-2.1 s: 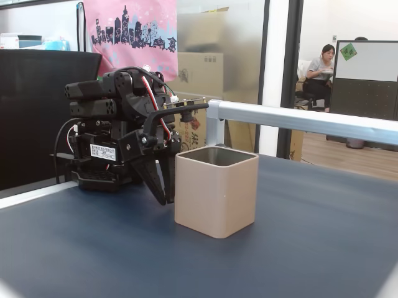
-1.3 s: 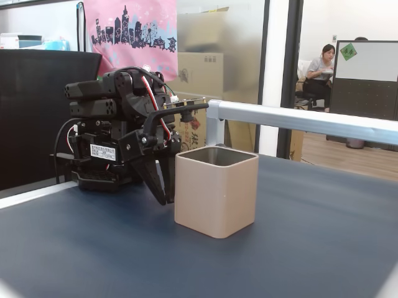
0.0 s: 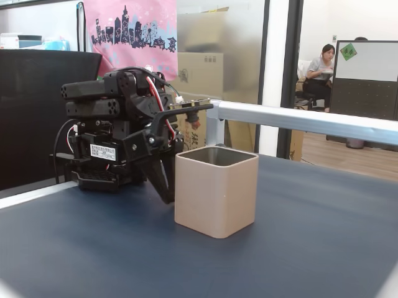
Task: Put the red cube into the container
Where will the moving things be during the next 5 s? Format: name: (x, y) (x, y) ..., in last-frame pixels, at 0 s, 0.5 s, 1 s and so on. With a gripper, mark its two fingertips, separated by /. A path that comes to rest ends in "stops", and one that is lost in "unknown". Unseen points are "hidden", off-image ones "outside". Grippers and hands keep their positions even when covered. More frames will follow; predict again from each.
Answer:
black robot gripper: (168, 203)/(175, 201) (196, 189)/(200, 187) (219, 150)/(223, 147) (266, 124)/(271, 120) (328, 129)/(336, 122) (363, 152)/(367, 135) (397, 176)/(397, 149) (397, 192)/(397, 163) (397, 198)/(397, 169) (397, 201)/(397, 173) (397, 198)/(397, 184)

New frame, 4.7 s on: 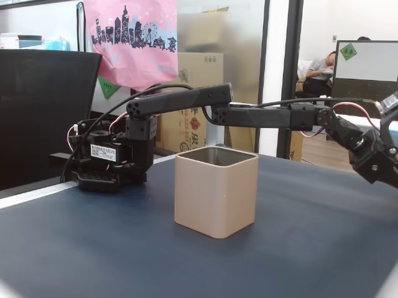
black robot gripper: (397, 201)/(397, 176) (397, 196)/(397, 189) (397, 190)/(397, 184) (397, 181)/(397, 176) (397, 173)/(397, 161) (397, 189)/(397, 164) (397, 195)/(397, 168) (397, 195)/(397, 169) (397, 195)/(397, 173) (397, 194)/(397, 181) (397, 191)/(397, 181)

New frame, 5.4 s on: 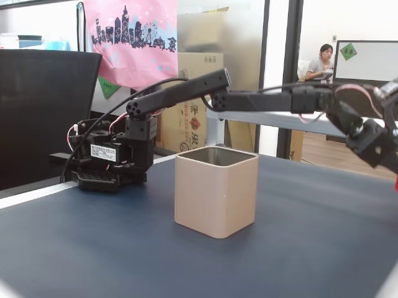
red cube: (397, 184) (386, 140) (331, 114) (283, 120) (243, 132) (226, 144) hidden hidden hidden hidden hidden
black robot gripper: (397, 181)/(397, 173) (389, 136)/(391, 130) (328, 108)/(334, 103) (277, 114)/(288, 108) (234, 126)/(249, 119) (218, 138)/(234, 131) (217, 139)/(237, 135) (218, 139)/(242, 135) (218, 136)/(246, 130) (208, 129)/(227, 126) (162, 150)/(171, 148)

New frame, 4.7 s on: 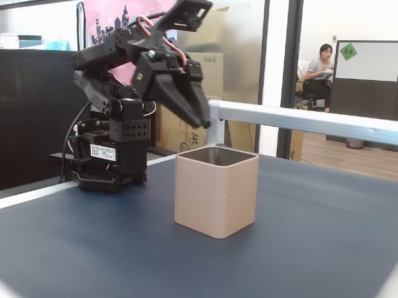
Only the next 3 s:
black robot gripper: (198, 125)/(207, 125) (137, 166)/(147, 163) (159, 201)/(166, 199) (163, 202)/(170, 200) (168, 203)/(175, 201) stops

